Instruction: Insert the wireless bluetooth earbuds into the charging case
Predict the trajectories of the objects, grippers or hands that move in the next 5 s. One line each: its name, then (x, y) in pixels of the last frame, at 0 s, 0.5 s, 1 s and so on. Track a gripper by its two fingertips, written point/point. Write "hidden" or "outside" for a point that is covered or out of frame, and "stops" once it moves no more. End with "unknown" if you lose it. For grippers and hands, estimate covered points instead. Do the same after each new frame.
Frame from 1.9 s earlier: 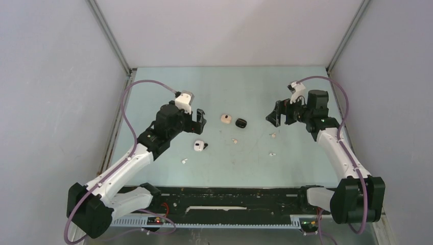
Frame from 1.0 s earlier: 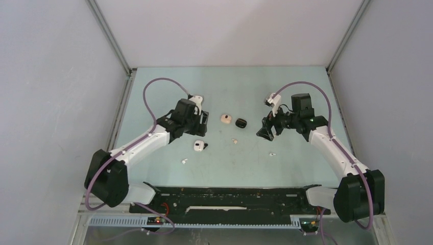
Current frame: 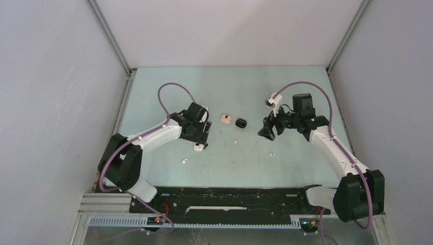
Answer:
robot's left gripper: (191, 139)/(204, 142) (197, 150)/(209, 155) (200, 142)/(211, 149) (192, 135)/(202, 142) (196, 142)/(204, 149) (198, 143)/(204, 149) (200, 142)/(205, 147) (215, 138)/(219, 145) (219, 138)/(223, 145) stops
robot's right gripper: (258, 133)/(266, 121) (258, 133)/(266, 122) (258, 133)/(266, 122) (257, 135)/(264, 124) (256, 135)/(263, 124) (256, 138)/(263, 126) (256, 138)/(263, 127) (249, 137)/(255, 131) (233, 141)/(237, 138) (223, 142)/(226, 139) (222, 144)/(223, 142)

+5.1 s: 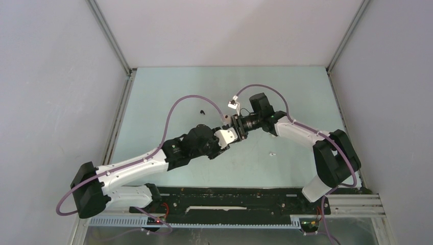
white charging case: hidden (242, 128) (248, 133) (249, 139) (249, 140) (245, 153) stops
robot's left gripper: (221, 140)/(224, 147) (216, 131)/(228, 146) (237, 130)/(244, 140) (246, 138)/(248, 144) (249, 140)/(250, 142) (243, 152)/(244, 155) (242, 151)/(243, 154) (242, 152)/(244, 155) (241, 149)/(245, 160) (245, 156)/(247, 164) (246, 155)/(247, 160)
robot's right gripper: (223, 144)/(224, 142) (233, 136)/(233, 135) (251, 137)/(250, 133) (251, 141)/(250, 137) (251, 143)/(250, 138) (249, 147)/(248, 138) (248, 155)/(248, 148) (247, 156)/(247, 150) stops

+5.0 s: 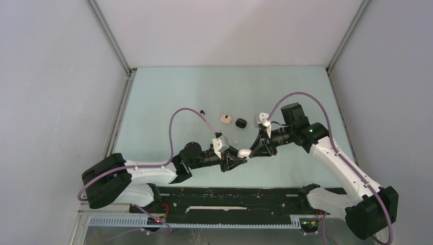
white charging case: (244, 154) (244, 154) (244, 154) (245, 154) (247, 155) (246, 157) (237, 155) (233, 156) stops
robot's left gripper: (246, 155)/(247, 160) (246, 155)/(247, 159) (246, 155)/(248, 160) (247, 156)/(248, 160) (250, 159)/(251, 163) (248, 161)/(249, 165) (240, 159)/(241, 162) (236, 159)/(237, 162) stops
robot's right gripper: (249, 154)/(249, 151) (249, 154)/(249, 152) (249, 154)/(249, 152) (249, 155)/(248, 152) (249, 150)/(249, 144) (258, 142)/(258, 135) (274, 140)/(275, 137) (274, 143)/(275, 141) (275, 147)/(275, 145) (271, 152)/(271, 150) (271, 157)/(271, 155)

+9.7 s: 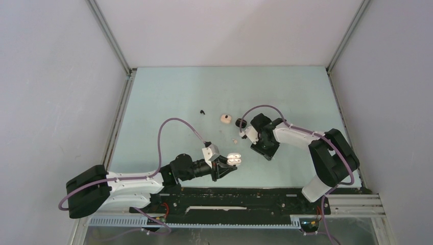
white charging case: (234, 159) (234, 160) (236, 158) (246, 149) (246, 142) (246, 141) (245, 141) (242, 141) stops
white earbud: hidden hidden hidden (250, 140) (245, 137) (242, 138) (240, 139) (240, 138) (237, 137) stops
robot's left gripper: (235, 163)/(237, 166) (236, 163)/(237, 167) (237, 163)/(238, 167) (250, 154)/(251, 157) (250, 144)/(252, 147) stops
robot's right gripper: (268, 159)/(271, 155) (268, 158)/(269, 156) (262, 142)/(263, 140) (250, 138)/(250, 136) (245, 138)/(245, 136) (241, 137)/(241, 135) (239, 139)/(239, 137) (239, 139)/(239, 137) (236, 137)/(236, 135) stops

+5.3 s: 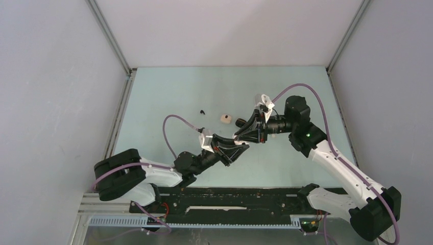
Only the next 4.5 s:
white earbud: (235, 137) (235, 139) (236, 140) (236, 141) (238, 143) (239, 144) (239, 147) stops
robot's left gripper: (247, 141)/(248, 144) (246, 141)/(247, 144) (246, 142)/(248, 145) (246, 143)/(248, 145) (246, 143)/(248, 146) (247, 146)/(249, 148) (247, 150)/(248, 153) stops
robot's right gripper: (235, 137)/(235, 135) (235, 137)/(235, 135) (235, 139)/(235, 137) (235, 141)/(235, 136) (236, 145)/(235, 135) (241, 137)/(240, 130) (243, 142)/(244, 129) (242, 150)/(241, 135) stops

